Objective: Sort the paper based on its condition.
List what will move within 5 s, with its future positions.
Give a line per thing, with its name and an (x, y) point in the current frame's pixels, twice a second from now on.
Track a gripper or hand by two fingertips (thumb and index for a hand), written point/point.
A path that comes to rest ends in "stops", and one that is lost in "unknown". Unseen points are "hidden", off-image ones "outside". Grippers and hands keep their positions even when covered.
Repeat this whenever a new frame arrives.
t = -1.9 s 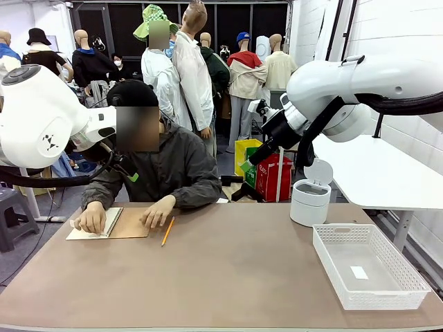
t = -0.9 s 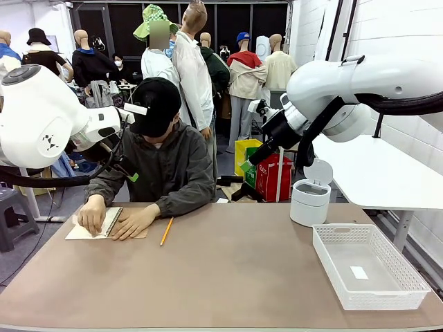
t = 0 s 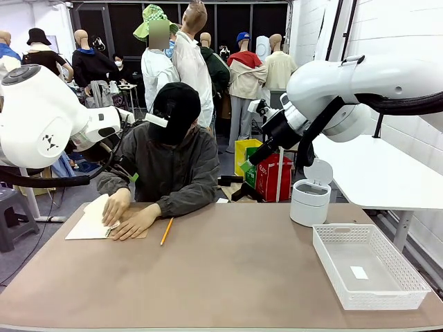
white sheet of notebook paper: (101, 211) (118, 196) (127, 184) (126, 185) (128, 187) (132, 184) (137, 183) (156, 187) (184, 192) (213, 197) (219, 199)
human hand on the left: (117, 219)/(109, 226) (144, 194)/(139, 201) (147, 170)/(143, 175) (129, 175)/(124, 176) (126, 178)/(121, 179) (121, 176)/(118, 180) (122, 174)/(118, 179) (121, 186)/(117, 191) (116, 205)/(113, 211) (111, 224)/(109, 231) (111, 225)/(109, 232)
human hand on the right: (119, 222)/(111, 236) (119, 221)/(111, 236) (119, 221)/(111, 236) (120, 221)/(112, 236) (122, 218)/(114, 233) (149, 189)/(134, 205) (159, 184)/(153, 190) (167, 195)/(169, 196) (188, 197)/(188, 201) (210, 200)/(207, 205) (215, 199)/(209, 207)
robot's right gripper: (254, 161)/(243, 169) (254, 161)/(243, 169) (254, 161)/(243, 169) (254, 161)/(243, 169) (254, 161)/(243, 169) (254, 161)/(243, 169) (254, 161)/(243, 169) (254, 161)/(243, 169) (254, 161)/(243, 169) (254, 162)/(242, 169) (263, 175)/(246, 170)

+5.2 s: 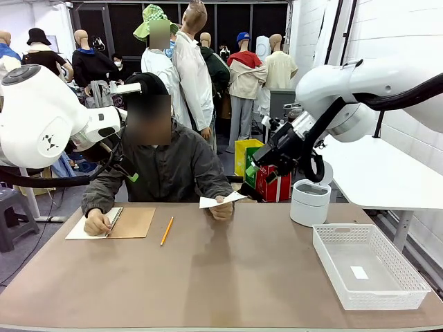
white sheet of notebook paper: (221, 200) (226, 203) (224, 203) (225, 203) (226, 203) (227, 202) (227, 202) (227, 202) (227, 204) (248, 199) (284, 198)
human hand on the right: (217, 199)/(210, 208) (220, 199)/(213, 211) (219, 199)/(213, 213) (219, 200)/(213, 213) (220, 200)/(213, 212) (220, 199)/(213, 211) (220, 199)/(213, 211) (220, 199)/(213, 211) (219, 198)/(213, 214) (206, 209)/(204, 219) (188, 227)/(193, 226)
robot's right gripper: (266, 183)/(248, 175) (268, 190)/(249, 182) (267, 190)/(248, 181) (266, 202)/(250, 185) (257, 215)/(245, 191) (251, 220)/(243, 193) (250, 216)/(245, 196) (245, 206)/(243, 200) (244, 202)/(244, 202) (254, 192)/(254, 191) (292, 187)/(291, 187)

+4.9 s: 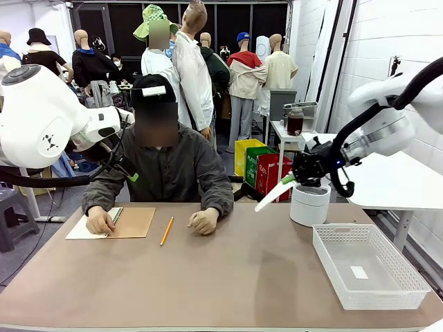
white sheet of notebook paper: (275, 194) (303, 210) (318, 217) (333, 220) (342, 238) (349, 257) (353, 267) (354, 270) stops
human hand on the left: (114, 228)/(111, 233) (114, 225)/(110, 227) (123, 207)/(123, 211) (137, 179)/(144, 187) (147, 178)/(154, 188) (156, 180)/(162, 190) (159, 177)/(165, 184) (159, 185)/(163, 192) outside outside outside
human hand on the right: (188, 226)/(193, 225) (182, 226)/(187, 225) (165, 207)/(166, 209) (144, 176)/(137, 183) (145, 179)/(139, 188) (154, 183)/(149, 193) (160, 173)/(155, 180) (160, 181)/(155, 186) outside outside outside
robot's right gripper: (284, 185)/(284, 184) (316, 203)/(315, 203) (313, 201)/(313, 201) (338, 210)/(338, 210) (358, 232)/(358, 231) (357, 256)/(357, 256) (366, 266)/(365, 266) (374, 266)/(365, 265) (394, 255)/(367, 253) (400, 244)/(366, 243) (401, 247)/(366, 246)

